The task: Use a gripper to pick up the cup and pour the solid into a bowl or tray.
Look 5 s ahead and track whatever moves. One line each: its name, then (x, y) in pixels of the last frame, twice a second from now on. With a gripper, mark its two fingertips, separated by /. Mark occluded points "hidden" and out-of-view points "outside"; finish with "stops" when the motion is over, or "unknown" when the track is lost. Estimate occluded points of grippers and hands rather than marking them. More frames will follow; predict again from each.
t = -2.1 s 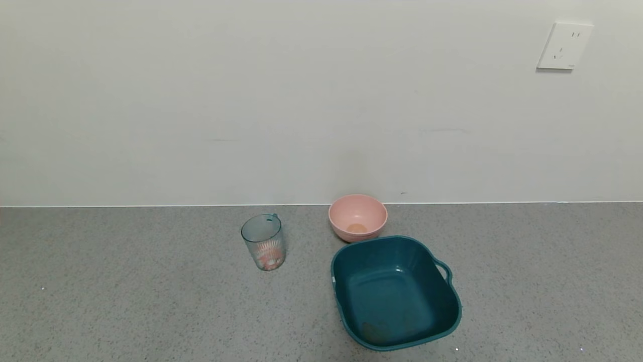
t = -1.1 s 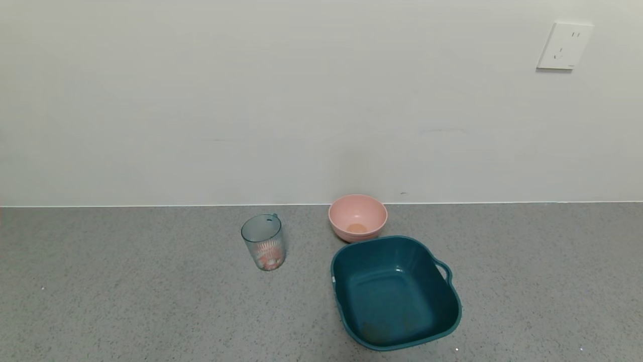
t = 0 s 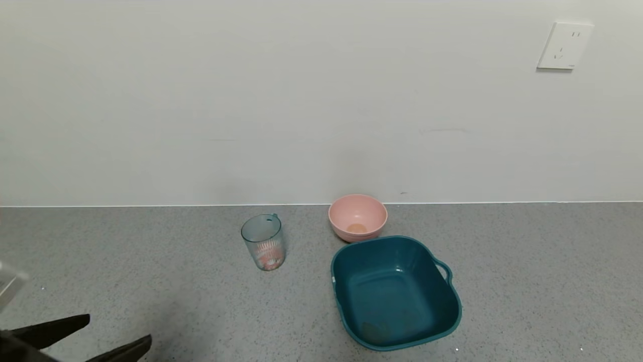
translucent blue cup: (264, 242) (264, 242) (264, 242) (264, 242) (264, 242) (264, 242) (266, 239) (265, 237) (263, 234) (274, 223) (294, 216)
orange and white small pieces: (269, 257) (269, 257) (269, 257) (269, 257) (269, 257) (269, 257) (271, 254) (270, 252) (268, 249) (275, 237) (282, 227)
robot's left gripper: (88, 314)/(150, 331) (162, 273)/(213, 286) (199, 264)/(244, 274) (221, 262)/(263, 273) (237, 250)/(276, 259) (247, 242)/(283, 251) (251, 239)/(286, 247) (255, 240)/(281, 245) (252, 236)/(279, 242) (252, 223)/(281, 234) (269, 210)/(300, 232)

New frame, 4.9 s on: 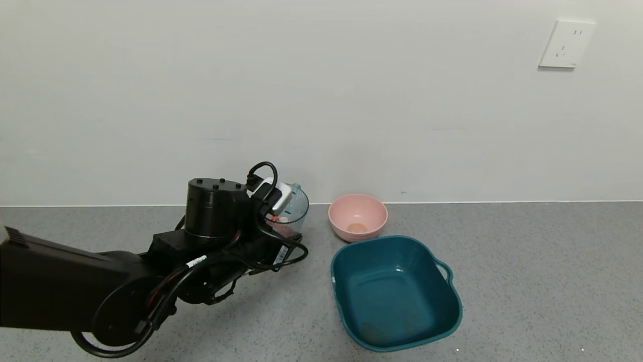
translucent blue cup: (285, 214) (317, 223) (327, 227) (330, 238) (329, 238) (334, 231) (336, 229) (338, 228) (340, 226) hidden hidden
orange and white small pieces: (282, 227) hidden hidden hidden hidden (319, 229) (340, 263) (361, 297) (377, 322) stops
robot's left gripper: (263, 214)/(295, 233) (292, 212)/(319, 242) (301, 207)/(317, 243) (311, 209)/(310, 246) (325, 212)/(314, 247) (336, 203)/(316, 235) (348, 203)/(320, 231) (351, 203)/(317, 227) (354, 203)/(316, 222) (355, 195)/(318, 216) (333, 160)/(300, 191)

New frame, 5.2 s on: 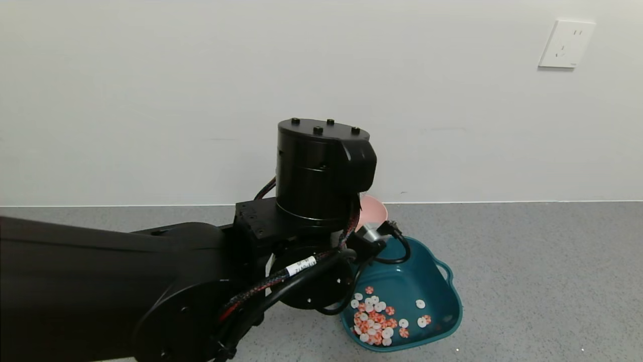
translucent blue cup: hidden (313, 192) (298, 203) (283, 212) (246, 202) (230, 195) (238, 219) (246, 236) (248, 243) stops
robot's left gripper: (321, 152)/(295, 189) (293, 155)/(290, 198) (254, 180)/(274, 217) (261, 212)/(293, 238) (231, 208)/(266, 221) (220, 203)/(253, 208) (228, 227)/(259, 231) (236, 243)/(264, 248) (238, 248)/(266, 253) stops

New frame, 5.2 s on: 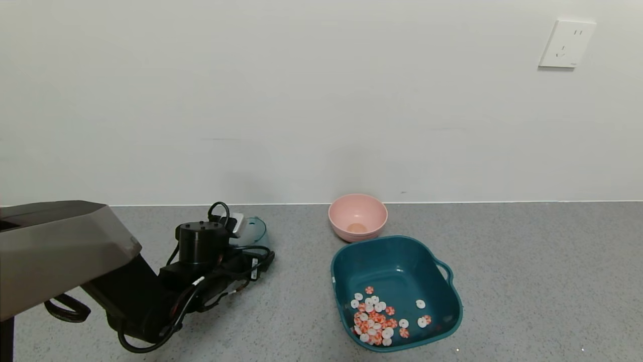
robot's left gripper: (234, 247)/(270, 253) (224, 246)/(263, 253) (195, 254)/(242, 262) (152, 280)/(208, 288) (92, 318)/(162, 325) outside outside outside outside outside outside

